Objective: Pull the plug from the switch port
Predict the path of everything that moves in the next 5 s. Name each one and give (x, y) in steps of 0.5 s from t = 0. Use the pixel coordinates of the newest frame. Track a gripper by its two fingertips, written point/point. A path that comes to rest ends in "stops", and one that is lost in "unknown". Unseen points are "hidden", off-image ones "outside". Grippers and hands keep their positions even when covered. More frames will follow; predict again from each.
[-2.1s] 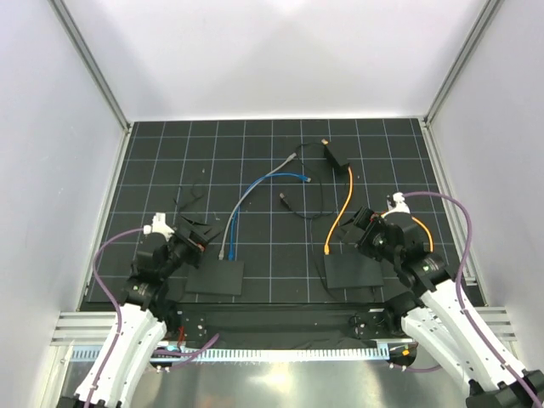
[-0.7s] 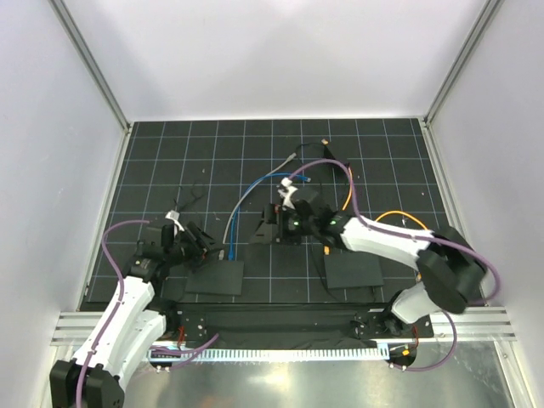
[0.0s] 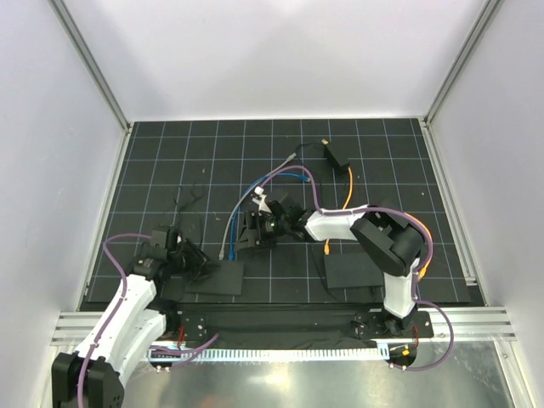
right gripper: (241, 230)/(235, 250) (238, 233)/(232, 251) (236, 238)/(230, 254) (234, 241)/(230, 256) (233, 244)/(229, 258) (232, 246)/(229, 257) (233, 248)/(230, 255) (234, 247)/(231, 253) (235, 246)/(232, 253) (232, 243)/(229, 250) (230, 242)/(227, 250)

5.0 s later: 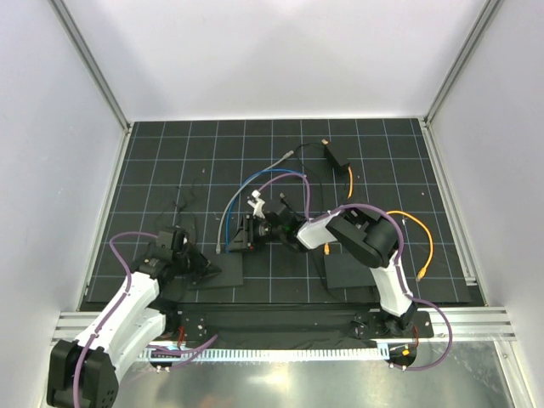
blue ethernet cable: (250, 190) (250, 190) (249, 190) (250, 187) (254, 179) (271, 160) (252, 168) (256, 167) stops
left gripper: (221, 270)/(195, 282) (220, 270)/(195, 282) (221, 270)/(195, 282) (222, 269)/(197, 281) (223, 269)/(197, 281) (219, 269)/(195, 280) (219, 269)/(195, 280) (219, 260)/(195, 273) (207, 262)/(186, 277) (204, 267)/(184, 283) (206, 272)/(185, 287)
right gripper: (230, 242)/(227, 250) (228, 241)/(224, 249) (229, 241)/(225, 249) (231, 237)/(227, 244) (235, 225)/(231, 231) (264, 186)/(260, 196) (240, 198)/(237, 209) (249, 198)/(247, 211) (249, 198)/(247, 213) (228, 224)/(228, 239) (217, 241)/(217, 254)

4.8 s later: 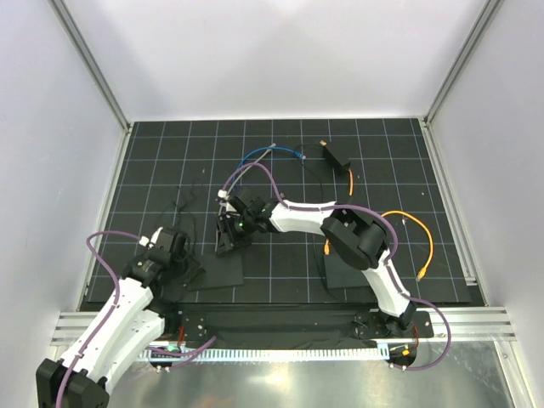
grey ethernet cable: (237, 190) (237, 190) (237, 190) (237, 190) (237, 189) (236, 187) (238, 184) (240, 183) (244, 178) (254, 162) (257, 154)
right gripper: (217, 241)/(218, 255) (218, 242)/(216, 252) (218, 243)/(216, 252) (217, 243)/(215, 252) (217, 242)/(215, 250) (217, 241)/(214, 248) (218, 238)/(215, 244) (220, 236)/(218, 242) (226, 229)/(224, 236) (241, 208)/(238, 215) (244, 199)/(241, 205)

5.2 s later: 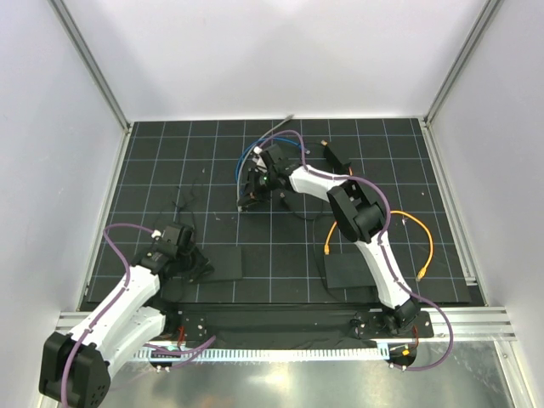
left gripper: (213, 269)/(191, 282) (207, 244)/(184, 261) (200, 252)/(179, 268) (195, 263)/(178, 283) (198, 265)/(178, 285) (196, 265)/(178, 285) (196, 264)/(178, 285) (199, 264)/(181, 284) (199, 263)/(181, 284) (199, 263)/(182, 283) (201, 259)/(184, 279)
right gripper: (241, 199)/(237, 206) (246, 193)/(246, 207) (242, 199)/(243, 216) (218, 231)/(222, 249) (216, 232)/(219, 249) (219, 234)/(222, 251) (214, 231)/(215, 247) (202, 234)/(200, 247) (199, 237)/(196, 248) stops

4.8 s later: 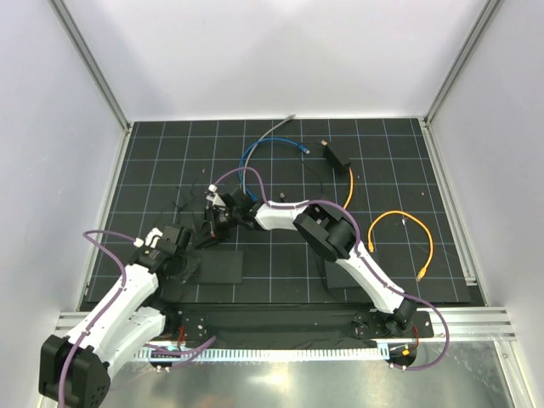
left gripper: (200, 262)/(183, 282) (202, 255)/(185, 276) (204, 249)/(187, 269) (205, 246)/(186, 266) (204, 246)/(186, 265) (204, 247)/(185, 268) (190, 228)/(163, 260) (191, 224)/(162, 258) (193, 224)/(168, 257) (189, 230)/(173, 250) (185, 226)/(171, 244)
right gripper: (197, 241)/(195, 248) (198, 238)/(195, 245) (198, 235)/(196, 242) (199, 232)/(197, 239) (204, 211)/(202, 218) (208, 204)/(206, 213) (210, 210)/(208, 223) (198, 243)/(202, 258) (192, 247)/(198, 264) (198, 252)/(202, 269) (219, 251)/(223, 268)

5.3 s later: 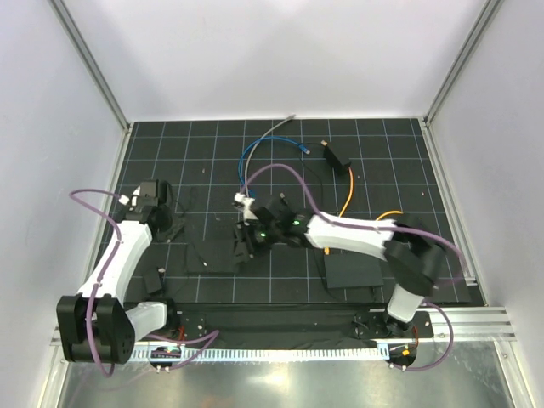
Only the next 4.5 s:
black power adapter with thin cord: (170, 249) (171, 232) (186, 200) (201, 171) stops
left gripper: (183, 224)/(169, 240) (176, 188)/(166, 200) (186, 147)/(176, 158) (197, 121)/(187, 131) (201, 148)/(185, 164) (195, 149)/(172, 171) (217, 162)/(195, 183) (274, 199)/(263, 216) (313, 225)/(314, 244) (324, 237)/(326, 251)
right gripper: (235, 249)/(238, 266) (283, 268)/(287, 283) (295, 264)/(300, 281) (304, 262)/(308, 279) (304, 251)/(308, 270) (316, 234)/(322, 254) (337, 225)/(347, 241) (353, 227)/(371, 239) (353, 238)/(378, 253) (346, 243)/(373, 253)

